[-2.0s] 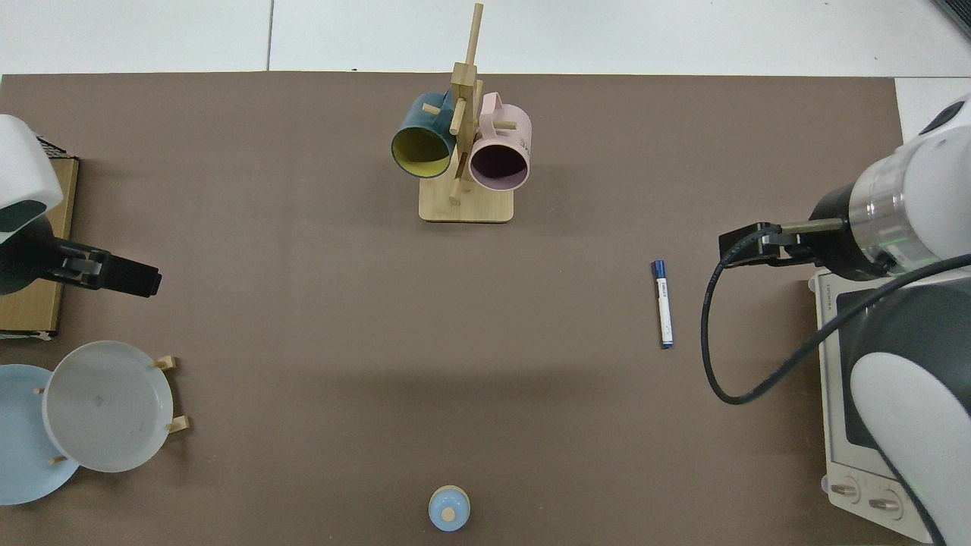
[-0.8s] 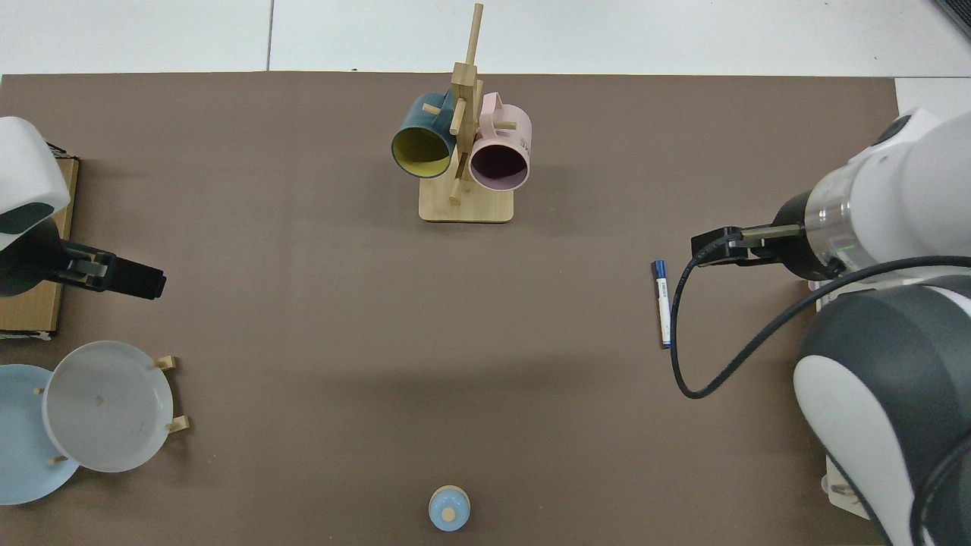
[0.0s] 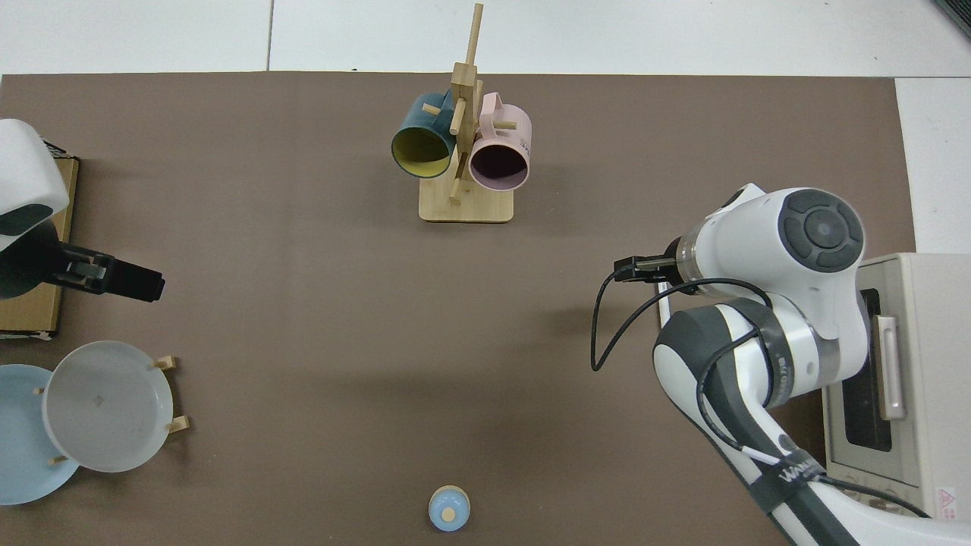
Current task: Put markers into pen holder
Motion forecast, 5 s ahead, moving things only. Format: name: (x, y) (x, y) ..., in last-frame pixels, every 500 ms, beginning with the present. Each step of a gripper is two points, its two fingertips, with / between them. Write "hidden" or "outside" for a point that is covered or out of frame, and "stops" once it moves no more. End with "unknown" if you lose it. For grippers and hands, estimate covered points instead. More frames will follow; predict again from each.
white marker with blue cap: (663, 303) (663, 303) (663, 303) (663, 303) (663, 303) (664, 290) (687, 281) (686, 297) (596, 320) (490, 339) (443, 326)
robot's left gripper: (156, 290)/(74, 271) (160, 298)/(78, 279) (165, 300)/(84, 281) (167, 306)/(85, 286) (168, 308)/(87, 288) (167, 308)/(85, 288) (168, 308)/(87, 288) (160, 294)/(78, 272) (151, 295)/(84, 245) (208, 314)/(167, 244) (342, 363)/(319, 291)
robot's right gripper: (683, 275)/(625, 276) (665, 278)/(614, 278) (678, 276)/(629, 276) (676, 285)/(633, 285) (666, 285)/(654, 285) (665, 275)/(656, 275) (691, 256)/(680, 257) (710, 273)/(697, 272) (618, 301)/(609, 291) (511, 336)/(505, 323) (469, 326)/(467, 313)

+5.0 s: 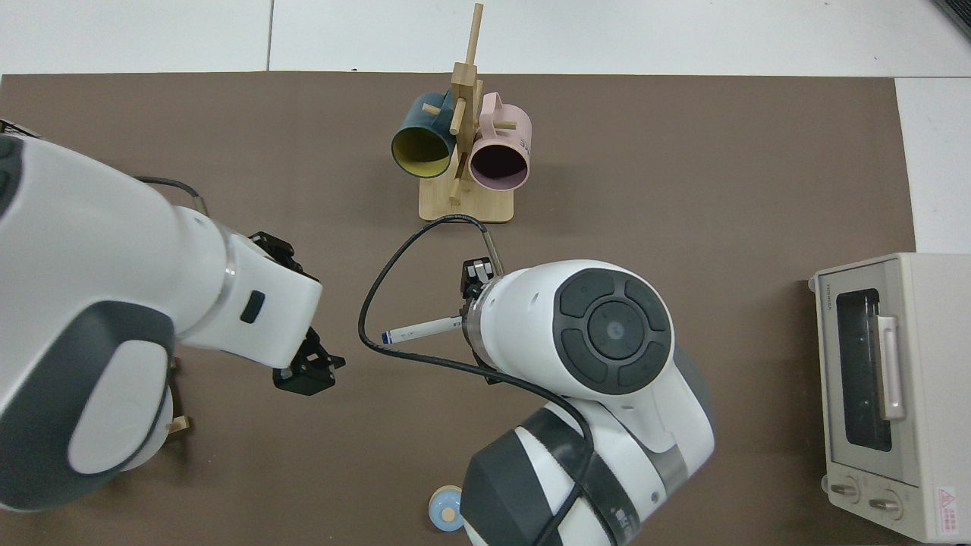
white marker with blue cap: (443, 326) (439, 317) (439, 315) (435, 315) (415, 304) (333, 282) (177, 251) hidden hidden hidden hidden
robot's left gripper: (338, 362)/(315, 290) (406, 362)/(384, 292) (432, 347)/(414, 301) (425, 329)/(420, 316) (413, 324)/(407, 311) (319, 295)/(312, 283) (160, 270)/(152, 257) outside outside outside outside
robot's right gripper: (469, 326)/(467, 314) (467, 319)/(465, 306) (466, 318)/(464, 305) (466, 318)/(463, 305) (496, 307)/(490, 262) (577, 303)/(526, 253) (670, 295)/(596, 283) (725, 293)/(648, 292) (785, 287)/(702, 291) (800, 279)/(716, 281) (791, 285)/(711, 282)

